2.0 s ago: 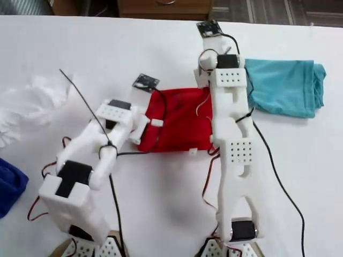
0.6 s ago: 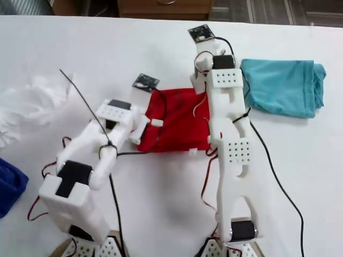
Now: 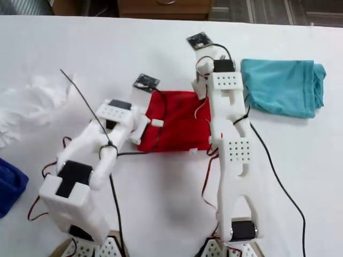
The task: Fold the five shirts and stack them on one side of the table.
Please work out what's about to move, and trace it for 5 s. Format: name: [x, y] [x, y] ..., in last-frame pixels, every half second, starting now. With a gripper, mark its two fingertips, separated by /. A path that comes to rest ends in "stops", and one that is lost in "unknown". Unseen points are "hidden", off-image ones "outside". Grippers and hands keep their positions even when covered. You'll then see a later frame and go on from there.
left gripper: [144, 127]/[147, 129] [144, 127]/[147, 129] [148, 125]/[151, 126] [155, 125]/[158, 126] [145, 127]/[148, 129] stops
right gripper: [204, 97]/[207, 96] [215, 95]/[219, 95] [217, 89]/[221, 89] [216, 90]/[220, 90] [212, 90]/[216, 89] [198, 88]/[202, 87] [197, 90]/[201, 89] [212, 91]/[216, 91] [226, 88]/[230, 88] [217, 103]/[221, 103] [205, 132]/[209, 131]

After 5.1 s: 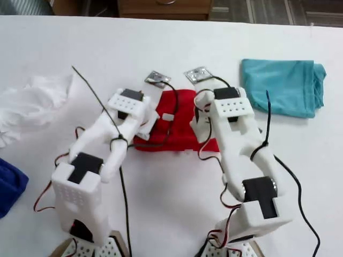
left gripper: [144, 128]/[147, 130] [144, 128]/[147, 130] [145, 127]/[148, 129] [156, 114]/[159, 115] [163, 104]/[166, 105] [164, 102]/[167, 103] [163, 102]/[167, 103] [160, 100]/[164, 101] [153, 98]/[156, 99] stops
right gripper: [203, 138]/[206, 137] [204, 138]/[208, 137] [214, 142]/[217, 141] [219, 128]/[223, 128] [216, 110]/[220, 110] [205, 96]/[209, 95] [211, 98]/[215, 97] [221, 96]/[225, 95] [219, 88]/[222, 88] [218, 98]/[221, 98] [210, 141]/[214, 140]

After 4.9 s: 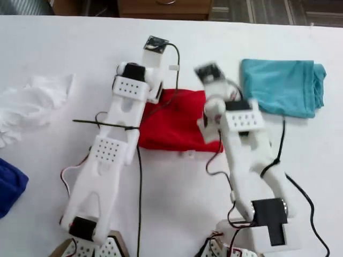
red shirt: [178, 120] [176, 122] [176, 121] [176, 121] [176, 121] [176, 123] [176, 123] [176, 123] [175, 124] [174, 125] [187, 117]
left gripper: [153, 99]/[156, 100] [146, 99]/[149, 100] [134, 99]/[138, 100] [128, 108]/[133, 110] [144, 129]/[148, 131] [144, 144]/[148, 146] [142, 142]/[145, 144] [138, 142]/[142, 144] [130, 146]/[134, 147] [124, 146]/[129, 147] [119, 145]/[124, 146]
right gripper: [209, 138]/[213, 137] [214, 152]/[218, 150] [217, 121]/[221, 120] [214, 98]/[219, 98] [204, 97]/[208, 96] [200, 100]/[204, 99] [207, 95]/[211, 95] [205, 100]/[213, 98] [196, 117]/[209, 113] [190, 123]/[206, 119] [202, 117]/[215, 113]

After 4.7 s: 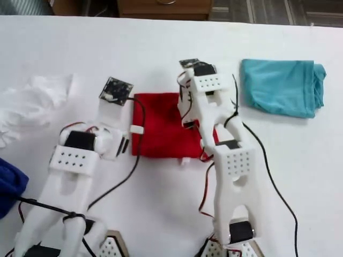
red shirt: [174, 125] [195, 112] [217, 98] [262, 83] [284, 81] [286, 82] [289, 83] stops
left gripper: [122, 146]/[126, 147] [117, 145]/[122, 146] [112, 144]/[117, 145] [109, 149]/[114, 150] [109, 150]/[114, 151] [103, 150]/[108, 151] [98, 150]/[103, 151] [85, 153]/[90, 153] [63, 155]/[68, 154] [21, 147]/[28, 144] [24, 134]/[30, 131]
right gripper: [188, 126]/[205, 121] [211, 110]/[222, 108] [234, 95]/[238, 95] [280, 87]/[285, 88] [307, 89]/[311, 91] [310, 85]/[316, 88] [312, 81]/[320, 85] [312, 75]/[322, 79] [308, 68]/[320, 74] [297, 67]/[309, 72] [289, 97]/[301, 101]

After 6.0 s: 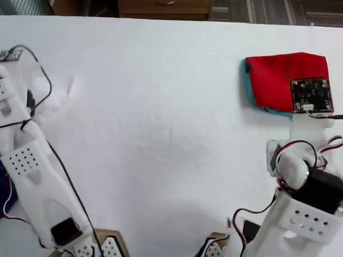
white printed shirt: [29, 107] [71, 113] [112, 119] [120, 133] [119, 139] stops
dark blue shirt: [10, 185] [17, 174] [23, 163] [38, 147] [40, 143] [17, 159] [5, 180] [8, 198] [6, 189] stops
black shirt: hidden hidden [27, 107] [44, 117] [53, 122] [53, 122] [53, 122] [53, 122] [52, 122] stops
left gripper: [28, 109]/[34, 106] [77, 108]/[83, 108] [126, 108]/[131, 110] [91, 114]/[96, 116] [47, 131]/[52, 130] outside outside [35, 109]/[45, 106] [54, 119]/[63, 116] outside [16, 105]/[27, 99]
right gripper: [273, 155]/[286, 159] [270, 155]/[282, 158] [267, 154]/[279, 157] [256, 153]/[268, 154] [242, 154]/[255, 153] [227, 156]/[239, 153] [204, 145]/[217, 140] [178, 126]/[190, 120] [181, 130]/[191, 122] stops

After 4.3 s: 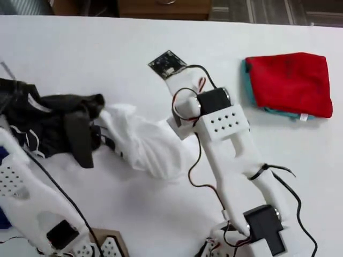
white printed shirt: [119, 139] [119, 139] [119, 139] [119, 139] [119, 139] [119, 139] [119, 139] [127, 132] [141, 121] [151, 113] [146, 118]
dark blue shirt: [4, 188] [7, 191] [7, 189] hidden hidden hidden hidden hidden hidden [4, 218] [4, 218]
black shirt: [51, 122] [51, 122] [48, 126] [32, 134] [18, 146] [14, 151] stops
left gripper: outside [17, 104]/[31, 97] [13, 107]/[21, 103] outside outside outside outside outside outside [76, 79]/[88, 78] [94, 83]/[105, 83]
right gripper: [180, 128]/[190, 120] [180, 128]/[190, 120] [181, 130]/[191, 122] [180, 130]/[190, 122] [165, 128]/[175, 121] [129, 125]/[140, 118] [108, 127]/[118, 120] [128, 117]/[137, 111] [168, 96]/[174, 93] [196, 81]/[200, 80] [185, 97]/[190, 95]

